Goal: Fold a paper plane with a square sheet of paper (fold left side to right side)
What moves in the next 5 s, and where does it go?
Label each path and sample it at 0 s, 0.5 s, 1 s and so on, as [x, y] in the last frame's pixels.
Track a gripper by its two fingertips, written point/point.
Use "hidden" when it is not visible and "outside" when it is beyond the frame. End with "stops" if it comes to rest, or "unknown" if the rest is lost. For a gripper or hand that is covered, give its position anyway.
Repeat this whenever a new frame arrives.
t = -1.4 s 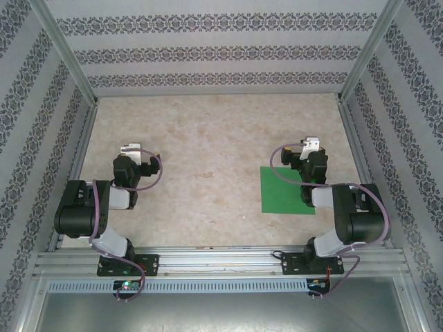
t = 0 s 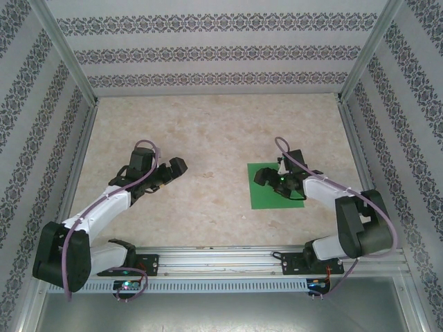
green square paper sheet: [275, 185] [243, 177] [232, 176] [232, 176] [233, 176] [229, 174] [232, 171] [238, 159] [229, 154] [219, 148] [220, 160]
robot's left gripper: [168, 178]/[185, 167] [165, 177]/[183, 166] [187, 180]/[196, 175] [215, 183]/[218, 181] [214, 186]/[217, 185] [215, 185]/[218, 184] [212, 178]/[219, 174] [190, 163]/[200, 159] [199, 147]/[204, 149] [209, 149]/[210, 149] [209, 159]/[209, 159]
robot's right gripper: [257, 180]/[273, 189] [221, 170]/[237, 179] [222, 161]/[242, 169] [234, 167]/[256, 170] [233, 169]/[255, 171] [227, 176]/[244, 176] [232, 175]/[239, 176] [237, 157]/[239, 158] [230, 152]/[231, 151] [222, 152]/[223, 152] [231, 152]/[240, 153]

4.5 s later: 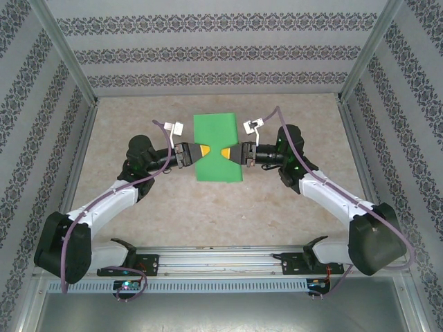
green square paper sheet: [219, 148] [220, 160] [221, 177] [219, 183] [221, 183] [225, 182] stops
robot's left gripper: [210, 149]/[210, 149] [209, 160]/[209, 160] [206, 180]/[206, 180] [206, 181]/[206, 181] [207, 180]/[212, 178] [219, 178]/[227, 176] [222, 180]/[228, 179] [222, 179]/[226, 178] [223, 179]/[226, 178] [223, 180]/[226, 179] [217, 173]/[225, 171]
robot's right gripper: [222, 152]/[223, 152] [232, 153]/[240, 153] [242, 172]/[249, 174] [242, 186]/[242, 186] [242, 186]/[242, 187] [240, 186]/[241, 187] [240, 186]/[240, 186] [240, 184]/[240, 184] [238, 175]/[245, 178] [231, 180]/[235, 182] [234, 182]/[234, 182]

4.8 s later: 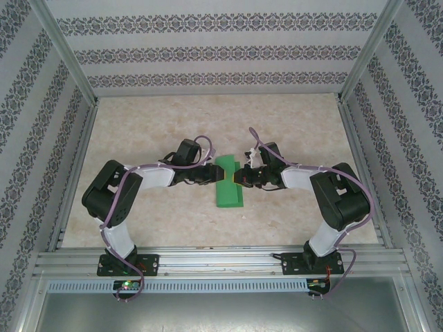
robot's left gripper: [221, 179]/[226, 178] [211, 177]/[221, 175] [216, 182]/[226, 181] stops
robot's right gripper: [232, 180]/[232, 181] [235, 183]/[235, 183] [236, 184]/[236, 184] [236, 184]/[238, 185] [243, 176]/[250, 178] [251, 177]/[258, 180] [251, 178]/[259, 180] [251, 179]/[259, 182] [251, 179]/[259, 182] [250, 179]/[258, 182] [238, 183]/[242, 184]

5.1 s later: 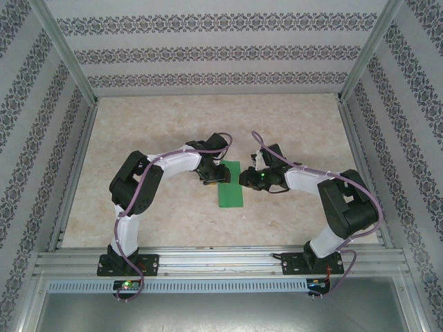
robot's left gripper: [216, 184]/[227, 184] [216, 185]/[227, 184] [216, 185]/[227, 184] [216, 184]/[227, 184] [214, 184]/[228, 184] [224, 178]/[228, 177] [230, 185]/[231, 185] [224, 189]/[225, 189] [213, 188]/[213, 188] [226, 182]/[226, 182] [225, 187]/[225, 187]

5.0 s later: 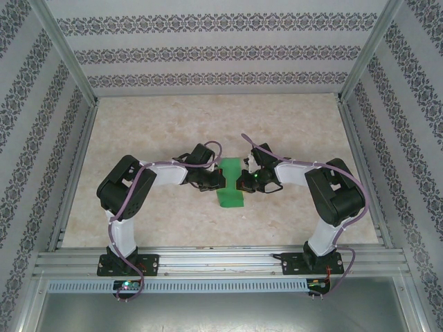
robot's left gripper: [225, 187]/[225, 187] [225, 187]/[225, 187] [225, 187]/[225, 187] [225, 188]/[225, 188] [221, 200]/[221, 200] [220, 205]/[220, 205] [220, 209]/[220, 209] [218, 214]/[219, 214] [218, 196]/[218, 196] [223, 194]/[223, 194] [223, 195]/[223, 195]
robot's right gripper: [238, 189]/[238, 189] [236, 186]/[237, 186] [227, 175]/[228, 175] [229, 178]/[229, 178] [229, 179]/[229, 179] [229, 179]/[229, 179] [229, 180]/[229, 180] [228, 180]/[229, 180] [228, 180]/[229, 180] [228, 180]/[229, 180] [231, 175]/[232, 175]

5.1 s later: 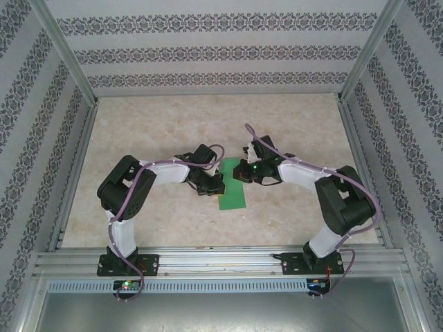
robot's left gripper: [223, 195]/[223, 195] [223, 195]/[224, 194] [226, 188]/[226, 188] [224, 186]/[224, 186] [223, 184]/[224, 184] [217, 173]/[218, 173] [214, 166]/[214, 166] [221, 165]/[221, 165] [220, 168]/[220, 168] [219, 159]/[219, 159] [211, 148]/[211, 148]
robot's right gripper: [233, 177]/[233, 177] [232, 199]/[232, 199] [232, 199]/[233, 199] [232, 199]/[233, 199] [232, 199]/[233, 199] [232, 196]/[232, 196] stops

